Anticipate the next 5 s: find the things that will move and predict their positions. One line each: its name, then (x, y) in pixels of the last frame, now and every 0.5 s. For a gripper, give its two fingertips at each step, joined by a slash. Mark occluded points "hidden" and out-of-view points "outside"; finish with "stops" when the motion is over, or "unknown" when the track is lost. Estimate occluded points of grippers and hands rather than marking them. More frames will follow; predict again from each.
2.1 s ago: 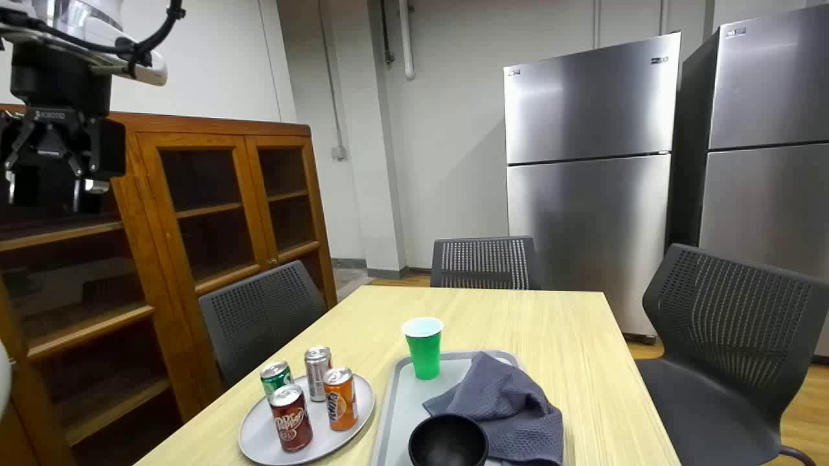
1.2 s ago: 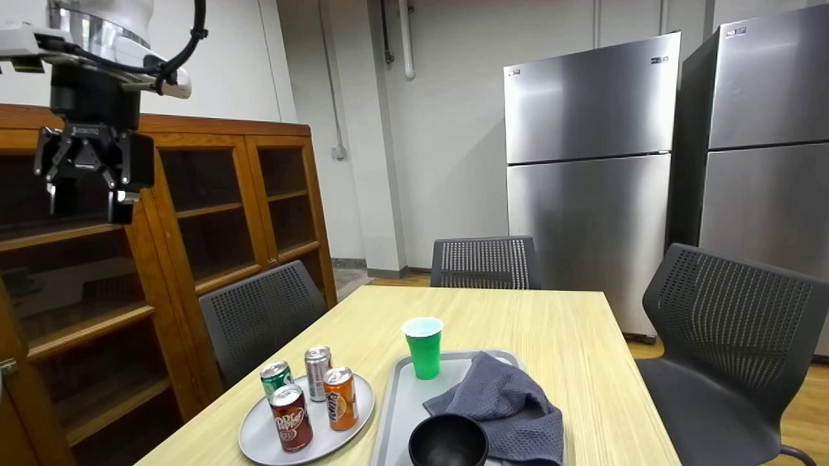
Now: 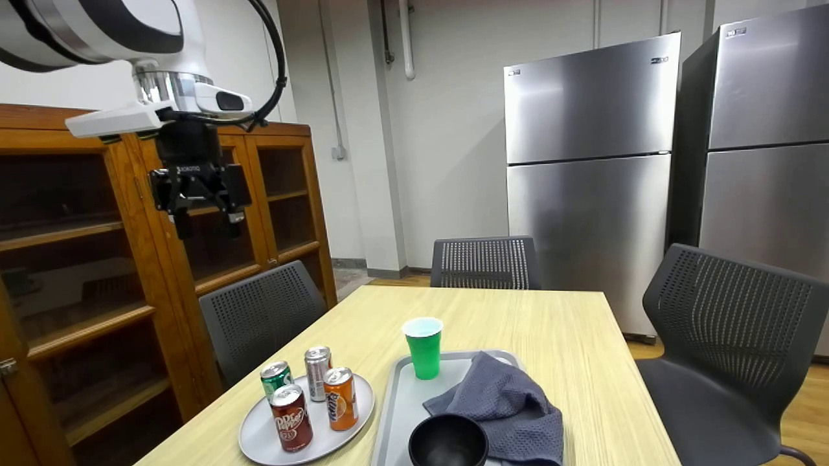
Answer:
gripper: (237, 237)/(189, 238) (279, 248)/(234, 247) (318, 264)/(275, 262) (342, 276)/(302, 274) (357, 282)/(319, 279) (357, 282)/(319, 279) (360, 289)/(322, 286) (384, 295)/(346, 292) (404, 298)/(368, 297) (412, 303)/(378, 302) (417, 310)/(384, 309)

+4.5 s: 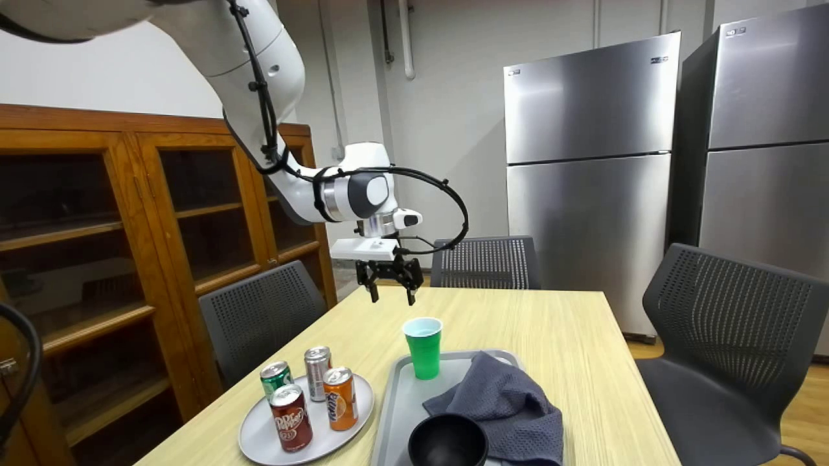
green plastic cup: (424, 348) (424, 348) (424, 348) (424, 348) (423, 348) (422, 346) (418, 340) (399, 328) (384, 323) stops
gripper: (412, 302)/(377, 301) (417, 309)/(384, 308) (419, 318)/(386, 317) (419, 327)/(386, 325) (414, 333)/(393, 332) (408, 333)/(407, 333) (408, 329)/(406, 329) (386, 314)/(385, 314) (367, 312)/(365, 312) stops

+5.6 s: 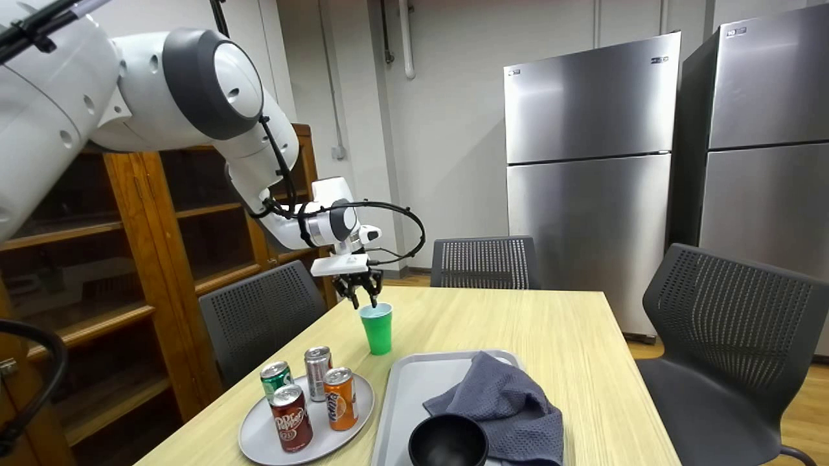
gripper: (375, 304)/(358, 307) (382, 285)/(352, 289) (399, 277)/(369, 281) (424, 284)/(393, 288) (450, 303)/(416, 306) (467, 325)/(433, 326) (488, 354)/(452, 352) (495, 377)/(460, 373) (499, 386)/(464, 380) (510, 392)/(476, 385) (520, 395)/(486, 388)

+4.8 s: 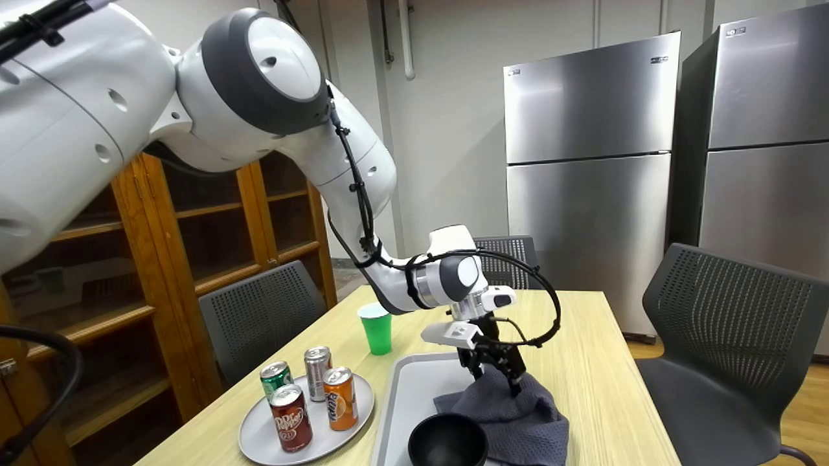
blue-grey towel: (509, 416) (512, 418) (513, 415) (514, 408) (522, 399) (537, 385) (554, 370) (569, 359) (579, 361) (584, 370) (585, 378)
gripper: (517, 393)/(483, 387) (517, 398)/(493, 393) (508, 392)/(504, 391) (511, 373)/(509, 373) (527, 357)/(525, 356) (550, 340)/(547, 339) (563, 319)/(561, 318) (575, 305)/(573, 305) (585, 316)/(583, 315) (592, 336)/(590, 335) (594, 352)/(591, 352)

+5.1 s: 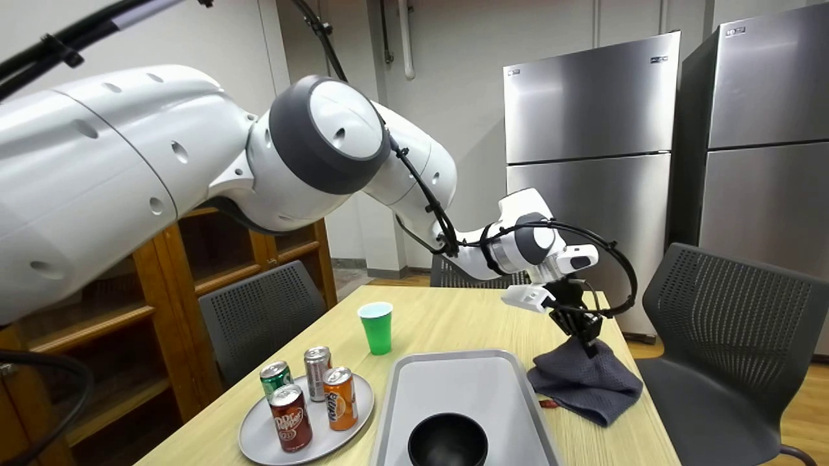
gripper: (594, 356)/(592, 355) (600, 361)/(589, 357) (603, 347)/(574, 339) (589, 336)/(558, 327) (556, 337)/(526, 326) (509, 345)/(481, 332) (466, 372)/(440, 355) (445, 402)/(422, 378) (439, 419)/(419, 390) (437, 433)/(421, 400) (439, 435)/(425, 402)

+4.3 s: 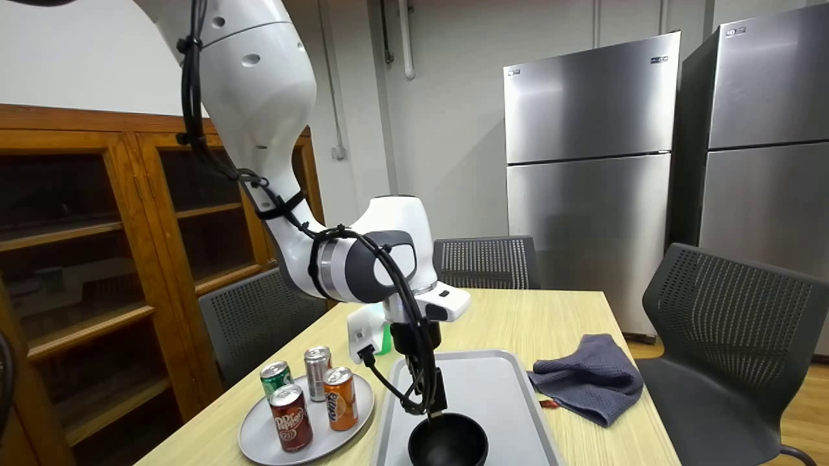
black bowl: (448, 447) (448, 447) (448, 447) (448, 446) (448, 446) (454, 443) (474, 425) (517, 405) (558, 421) (599, 439) (622, 456)
gripper: (438, 425)/(420, 395) (436, 436)/(422, 403) (443, 433)/(428, 401) (447, 434)/(434, 406) (444, 430)/(439, 419) (447, 424)/(445, 421) (464, 403)/(463, 401) (503, 383)/(501, 381) (553, 387)/(550, 384) (589, 410)/(586, 407) (604, 434)/(601, 430)

